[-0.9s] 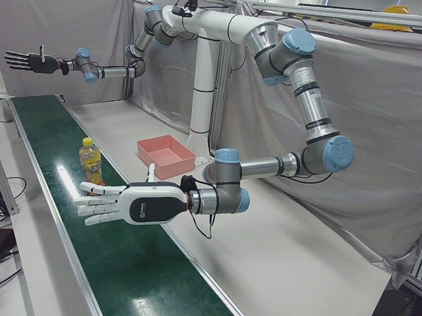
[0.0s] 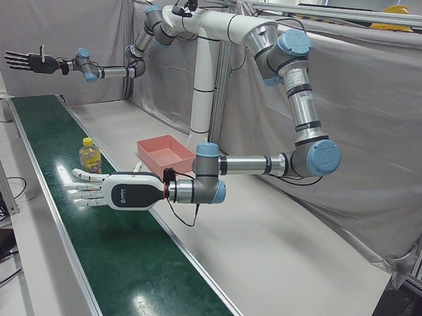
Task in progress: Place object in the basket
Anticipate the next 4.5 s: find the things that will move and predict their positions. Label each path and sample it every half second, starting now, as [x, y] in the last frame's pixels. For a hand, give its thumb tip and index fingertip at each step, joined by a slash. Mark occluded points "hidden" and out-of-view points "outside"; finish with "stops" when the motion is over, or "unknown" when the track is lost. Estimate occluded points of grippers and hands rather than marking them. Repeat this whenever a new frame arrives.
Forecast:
yellow drink bottle: [92, 167] [92, 167] [92, 167] [93, 168] [101, 165] [118, 153] [135, 141] [147, 135] [153, 137] [158, 139]
right robot hand: [140, 163]/[73, 171] [130, 160]/[66, 166] [120, 156]/[58, 161] [112, 157]/[67, 161] [112, 156]/[88, 158] [128, 146]/[107, 147] [144, 136]/[125, 137] [156, 131]/[136, 131] [161, 133]/[136, 133] [166, 135]/[136, 136]

